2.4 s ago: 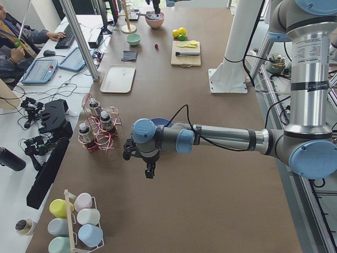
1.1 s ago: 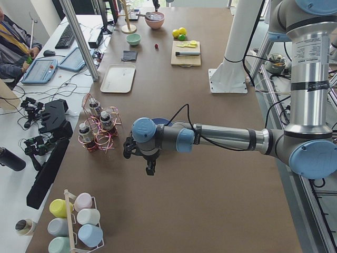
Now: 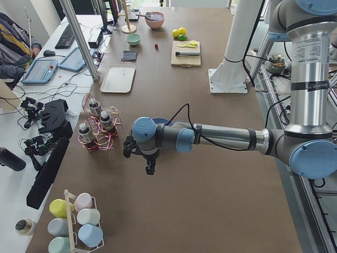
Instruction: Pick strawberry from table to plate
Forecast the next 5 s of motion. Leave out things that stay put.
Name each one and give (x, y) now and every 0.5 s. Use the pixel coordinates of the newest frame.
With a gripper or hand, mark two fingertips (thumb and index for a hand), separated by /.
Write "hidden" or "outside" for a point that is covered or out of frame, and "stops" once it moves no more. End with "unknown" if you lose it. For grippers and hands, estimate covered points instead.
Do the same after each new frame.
blue plate: (158, 133) (158, 133) (158, 133) (158, 133) (158, 133) (158, 133) (158, 133) (158, 133) (158, 133) (157, 123) (157, 113)
robot's left gripper: (152, 171)/(155, 153) (152, 170)/(155, 152) (150, 168)/(154, 150) (147, 158)/(150, 141) (142, 152)/(146, 137) (143, 156)/(147, 143) (148, 155)/(150, 144) (151, 153)/(153, 144) (152, 153)/(154, 145) (155, 153)/(155, 149) (155, 140)/(155, 139)

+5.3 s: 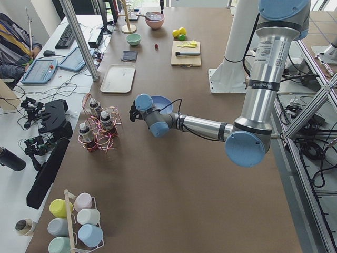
blue plate: (156, 108) (162, 96) (167, 83) (170, 77) stops
robot's left gripper: (153, 124)/(153, 123) (162, 99)/(162, 99) (168, 92)/(168, 92) (170, 91)/(170, 90) (172, 91)/(172, 90) (172, 92)/(172, 88) (172, 93)/(172, 84) (167, 97)/(166, 88) (156, 110)/(157, 101) (150, 124)/(152, 114) (150, 127)/(152, 116)
robot's right gripper: (161, 12)/(160, 8) (160, 25)/(159, 20) (157, 40)/(156, 35) (155, 45)/(154, 40) (155, 47)/(154, 43) (156, 48)/(155, 45) (155, 48)/(155, 46) (156, 50)/(155, 48) (164, 61)/(165, 60) (173, 75)/(173, 73) (172, 79)/(173, 77)

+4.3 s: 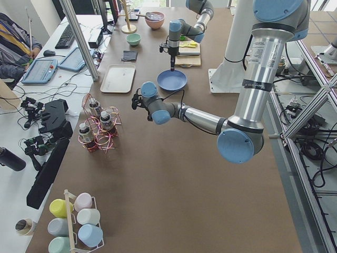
hand on the right: (32, 53)/(34, 57) (32, 53)/(34, 57) (32, 53)/(34, 57) (32, 53)/(34, 57) (32, 53)/(34, 57) (32, 53)/(34, 57) (32, 53)/(34, 57) (32, 53)/(34, 57) (32, 53)/(34, 57) (40, 47)/(43, 49) (52, 39)/(55, 38)
robot's left gripper: (151, 119)/(153, 109) (150, 126)/(152, 116) (150, 127)/(152, 117) (150, 127)/(152, 116) (146, 128)/(149, 117) (136, 135)/(141, 122) (131, 150)/(139, 134) (136, 157)/(143, 140) (142, 163)/(147, 145) (144, 165)/(149, 147) (144, 166)/(149, 148)
robot's right gripper: (171, 70)/(171, 68) (173, 78)/(173, 76) (172, 80)/(172, 78) (171, 81)/(172, 77) (165, 67)/(166, 61) (156, 36)/(155, 31) (157, 14)/(155, 9) outside outside stops

